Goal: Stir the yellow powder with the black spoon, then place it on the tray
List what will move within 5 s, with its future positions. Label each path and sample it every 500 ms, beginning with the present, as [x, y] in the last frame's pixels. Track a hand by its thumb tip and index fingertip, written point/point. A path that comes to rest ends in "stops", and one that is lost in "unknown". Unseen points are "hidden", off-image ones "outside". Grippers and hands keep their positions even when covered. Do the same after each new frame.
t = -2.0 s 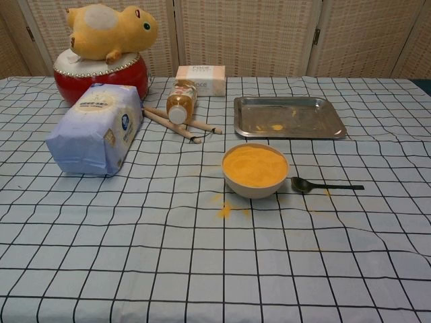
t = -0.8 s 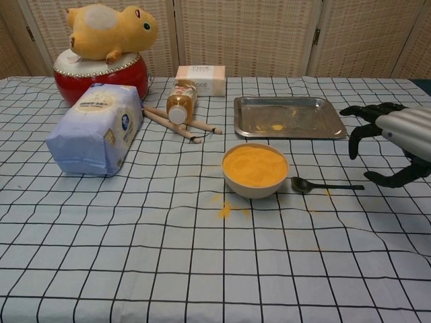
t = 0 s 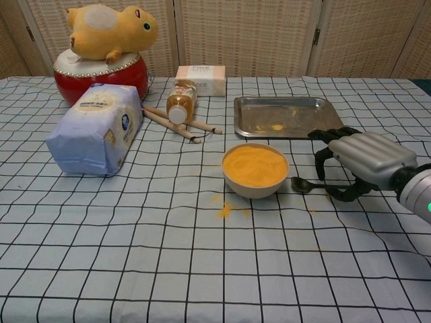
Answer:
black spoon: [323, 186] [323, 186] [328, 183] [330, 163] [303, 139] [271, 143] [268, 150] stops
right robot hand: [327, 190]/[322, 180] [315, 192]/[310, 183] [317, 188]/[317, 182] [319, 168]/[321, 163] [293, 144]/[294, 138] [267, 146]/[265, 139] [283, 140]/[278, 129] [296, 138]/[290, 127] [303, 141]/[299, 134] [302, 143]/[299, 138] [301, 144]/[298, 139]

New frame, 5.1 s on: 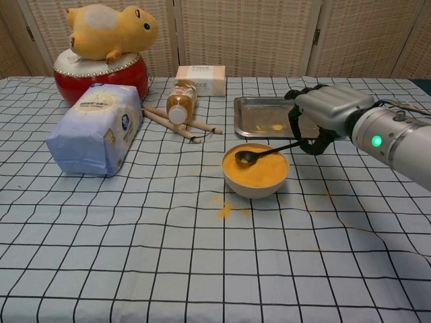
black spoon: [267, 152] [267, 153] [267, 153] [267, 152] [264, 146] [269, 132] [278, 127] [275, 136] [269, 148] [267, 131] [263, 136]
right robot hand: [300, 144]/[298, 139] [300, 144]/[298, 139] [300, 147]/[298, 142] [299, 146]/[297, 140] [296, 139]/[295, 133] [301, 119]/[299, 113] [307, 106]/[303, 100] [303, 112]/[298, 106] [295, 124]/[290, 118] [295, 106]/[290, 100] [288, 114]/[283, 109]

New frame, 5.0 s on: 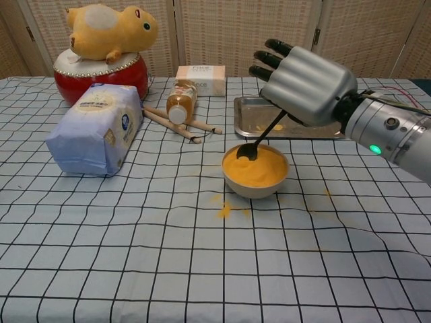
black spoon: [263, 136] [262, 143] [266, 135] [264, 147] [267, 145] [269, 134] [267, 146] [270, 149] [270, 137] [266, 133] [262, 141]
right robot hand: [288, 114]/[283, 109] [286, 122]/[281, 115] [294, 111]/[291, 104] [293, 124]/[289, 118] [293, 121]/[288, 116] [296, 110]/[292, 103] [295, 122]/[291, 115] [295, 125]/[290, 119] [295, 115]/[289, 110] [289, 112]/[283, 107] [287, 121]/[282, 115]

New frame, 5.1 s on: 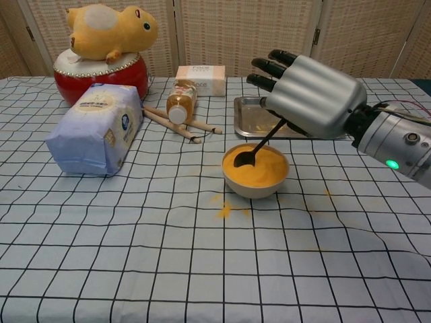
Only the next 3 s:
black spoon: [261, 143] [262, 133] [264, 125] [266, 120] [278, 111] [292, 100] [292, 119]
right robot hand: [287, 124]/[281, 118] [291, 110]/[286, 104] [287, 102]/[281, 96] [284, 99]/[279, 94] [300, 96]/[296, 91] [321, 93]/[319, 87] [313, 111]/[310, 100]

